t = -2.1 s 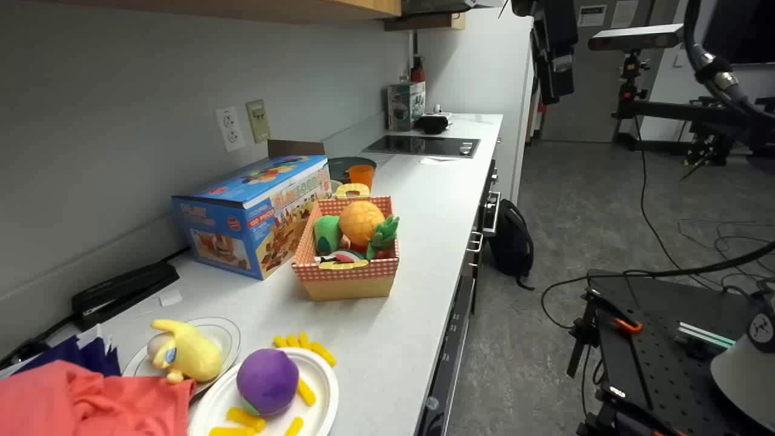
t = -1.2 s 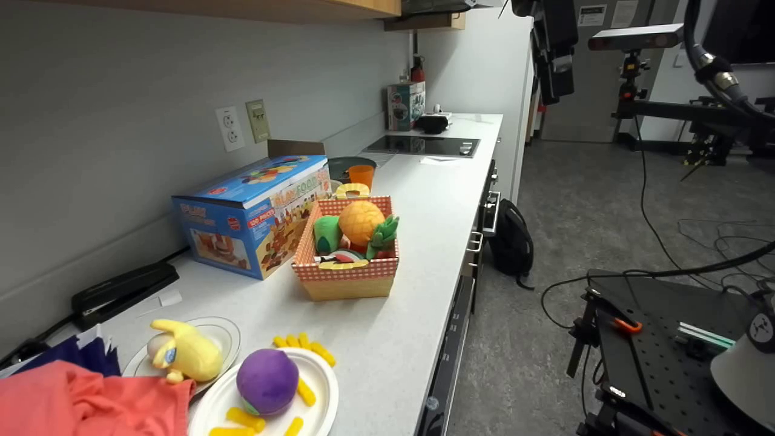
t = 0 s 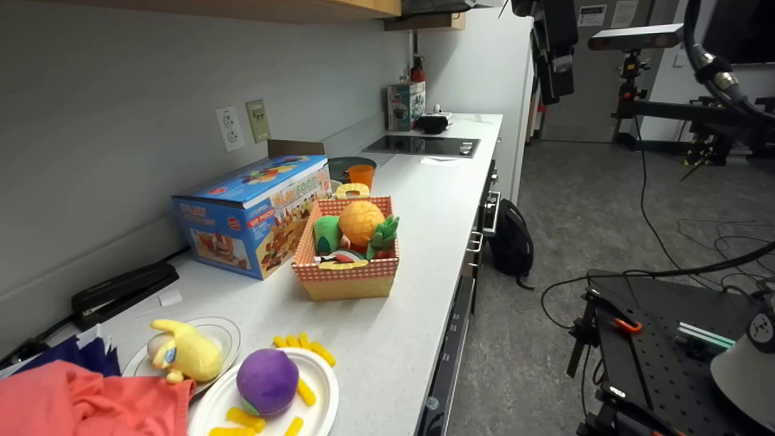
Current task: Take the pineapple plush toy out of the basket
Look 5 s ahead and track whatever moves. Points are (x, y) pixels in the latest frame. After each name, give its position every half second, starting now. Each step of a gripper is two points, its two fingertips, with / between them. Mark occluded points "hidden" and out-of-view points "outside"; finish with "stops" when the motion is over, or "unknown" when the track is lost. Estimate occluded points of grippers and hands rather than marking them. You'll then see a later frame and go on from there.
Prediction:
gripper: (551, 103)/(562, 97) (551, 103)/(562, 97) (551, 103)/(562, 97) (551, 103)/(562, 97) (551, 103)/(562, 97) (551, 103)/(562, 97) (551, 103)/(562, 97) (514, 54)/(517, 46) (475, 15)/(466, 8) (471, 21)/(462, 15) (440, 110)/(425, 119)

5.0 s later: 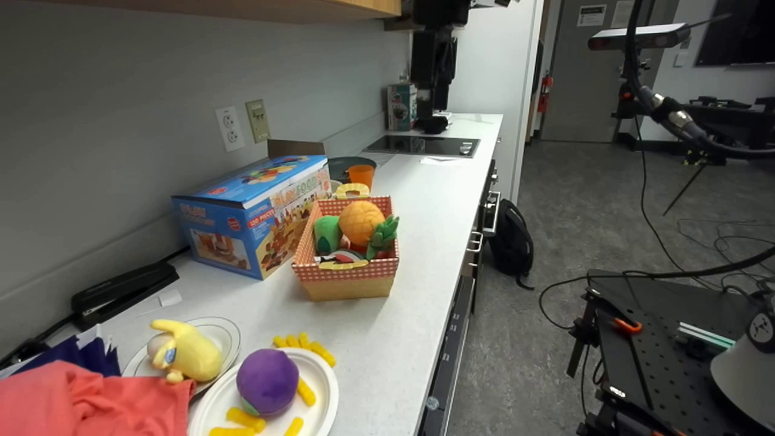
pineapple plush toy: (367, 228) (367, 228) (367, 228) (365, 234) (371, 235) (376, 233) (380, 232) (377, 242) (349, 289) (324, 319) (337, 329)
gripper: (440, 110)/(425, 119) (409, 170)/(390, 187) (381, 187)/(361, 207) (378, 214)/(359, 231) (367, 228)/(359, 235) (385, 197)/(382, 202) (381, 167)/(378, 171) (376, 219)/(373, 223) (346, 266)/(342, 272) (320, 291)/(316, 298) (307, 281)/(289, 312)

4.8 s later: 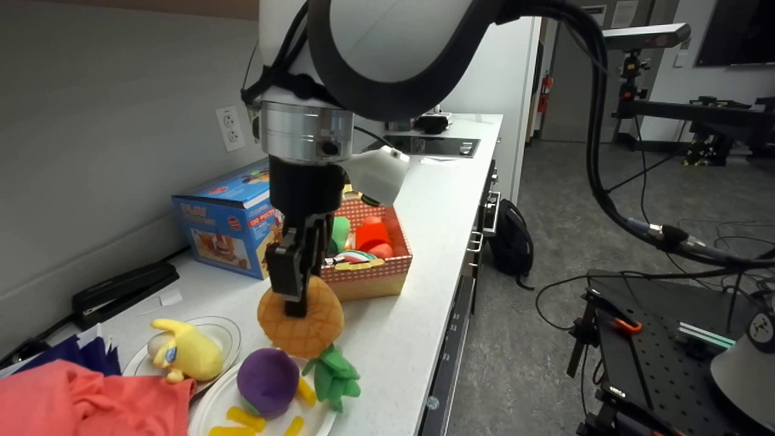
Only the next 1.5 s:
pineapple plush toy: (309, 333) (377, 325) (423, 325) (417, 327)
gripper: (310, 290)/(298, 311) (307, 260)/(284, 300) (316, 237)/(296, 274) (321, 230)/(301, 266)

